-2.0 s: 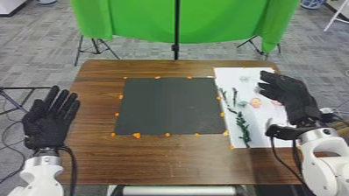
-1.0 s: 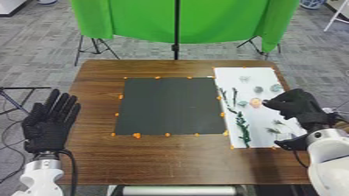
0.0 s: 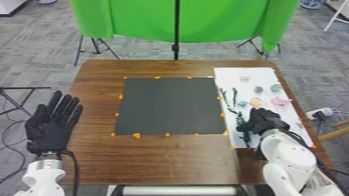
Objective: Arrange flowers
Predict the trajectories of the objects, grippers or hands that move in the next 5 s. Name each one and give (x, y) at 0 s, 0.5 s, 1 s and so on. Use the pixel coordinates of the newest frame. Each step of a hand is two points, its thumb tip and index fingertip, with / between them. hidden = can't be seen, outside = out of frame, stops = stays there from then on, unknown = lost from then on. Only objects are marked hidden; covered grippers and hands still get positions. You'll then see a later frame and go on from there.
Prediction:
green leafy sprig: (243, 129) (243, 129) (242, 129) (202, 115) (162, 106) (143, 116) (139, 118) (137, 120) stops
left black-gloved robot hand: (42, 106)/(58, 92) (47, 105)/(63, 92) (45, 106)/(60, 93) (40, 108)/(57, 95) (48, 104)/(64, 91) (52, 100)/(68, 87) (52, 99)/(69, 86) (51, 99)/(68, 85) (47, 101)/(64, 87) (44, 103)/(61, 89) (41, 106)/(59, 92)
right black-gloved robot hand: (237, 129)/(252, 111) (235, 131)/(242, 115) (237, 130)/(243, 117) (201, 107)/(207, 96) (160, 98)/(164, 87) (139, 113)/(142, 101) (135, 116)/(140, 103) (137, 112)/(144, 98) (152, 97)/(163, 85) (207, 105)/(220, 94) (272, 119)/(287, 109)

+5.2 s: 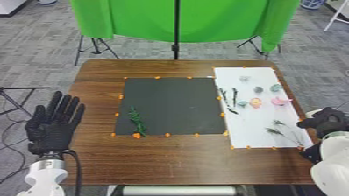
thin sprig with yellow-green buds: (285, 131) (285, 132) (285, 132) (278, 114) (244, 104) (171, 109) (165, 120) stops
left black-gloved robot hand: (40, 107)/(58, 93) (43, 108)/(61, 94) (44, 109)/(62, 96) (45, 110)/(63, 96) (49, 111)/(67, 97) (58, 111)/(74, 98) (71, 102)/(89, 91) (72, 102)/(89, 91) (69, 105)/(86, 93) (64, 108)/(81, 95) (64, 108)/(82, 96)
right black-gloved robot hand: (298, 125)/(314, 115) (290, 131)/(304, 122) (291, 136)/(298, 131) (282, 119)/(290, 115) (248, 110)/(256, 104) (177, 111)/(183, 101) (168, 121)/(172, 113) (163, 114)/(174, 104) (183, 99)/(198, 89) (217, 90)/(232, 78) (219, 100)/(232, 87)

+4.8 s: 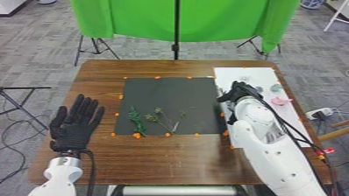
dark forked sprig: (229, 101) (229, 101) (229, 101) (228, 101) (222, 100) (207, 102) (192, 112) (189, 116) stops
left black-gloved robot hand: (63, 108)/(81, 96) (65, 107)/(83, 95) (67, 106)/(85, 94) (68, 106)/(86, 95) (60, 107)/(78, 95) (56, 107)/(74, 95) (58, 106)/(76, 95) (57, 106)/(75, 95) (55, 108)/(73, 96) stops
right black-gloved robot hand: (218, 100)/(233, 86) (220, 101)/(231, 88) (223, 101)/(229, 90) (225, 101)/(230, 91) (221, 101)/(226, 92) (205, 104)/(211, 95) (191, 113)/(197, 104) (194, 117)/(201, 108) (201, 115)/(209, 106) (208, 111)/(219, 100) (221, 110)/(227, 99)

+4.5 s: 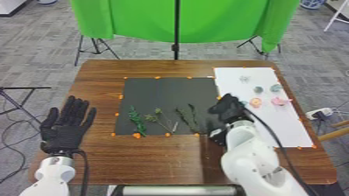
pale blue flower: (243, 103) hidden hidden hidden hidden hidden hidden hidden hidden (122, 122) (122, 122)
left black-gloved robot hand: (53, 109)/(71, 97) (55, 109)/(73, 97) (57, 109)/(75, 97) (57, 109)/(74, 97) (52, 111)/(70, 99) (50, 110)/(68, 98) (48, 108)/(66, 97) (47, 107)/(64, 96) (47, 107)/(64, 96) (46, 108)/(63, 96) (45, 112)/(62, 100)
right black-gloved robot hand: (209, 111)/(220, 100) (222, 110)/(227, 99) (234, 110)/(235, 99) (238, 108)/(239, 97) (211, 95)/(209, 84) (170, 104)/(166, 92) (127, 117)/(122, 104) (115, 120)/(110, 106) (116, 118)/(113, 103) (139, 112)/(138, 96) (221, 93)/(226, 80)

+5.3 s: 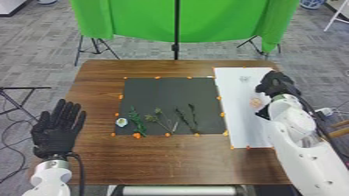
peach flower: (256, 102) hidden hidden (212, 96) (145, 88) (138, 98) (135, 105) stops
left black-gloved robot hand: (45, 113)/(62, 101) (46, 114)/(63, 101) (47, 114)/(64, 102) (50, 114)/(66, 102) (59, 111)/(75, 100) (63, 103)/(79, 93) (64, 100)/(80, 90) (63, 102)/(79, 92) (61, 106)/(77, 96) (60, 110)/(76, 100) (58, 112)/(75, 102)
right black-gloved robot hand: (256, 90)/(264, 78) (253, 104)/(257, 93) (238, 101)/(240, 90) (210, 95)/(209, 84) (142, 86)/(136, 75) (137, 97)/(132, 83) (134, 103)/(130, 89) (133, 103)/(133, 88) (160, 86)/(161, 70) (231, 84)/(237, 70) (271, 95)/(278, 84)

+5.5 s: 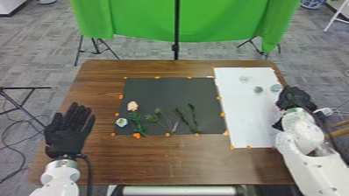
pink flower: (281, 103) (242, 93) (163, 99) (154, 103) (149, 107) (151, 111) stops
left black-gloved robot hand: (58, 114)/(74, 104) (57, 115)/(73, 105) (58, 116)/(74, 106) (62, 114)/(79, 103) (65, 113)/(81, 102) (64, 113)/(80, 103) (62, 114)/(79, 104) (60, 115)/(77, 104) (57, 115)/(73, 104) (52, 115)/(69, 104) (52, 116)/(69, 105)
right black-gloved robot hand: (277, 105)/(281, 96) (240, 91)/(239, 82) (160, 95)/(154, 84) (152, 100)/(146, 88) (149, 105)/(143, 93) (156, 103)/(152, 88) (185, 90)/(185, 74) (242, 83)/(247, 70) (255, 87)/(258, 76) (256, 93)/(257, 83) (248, 89)/(248, 79)

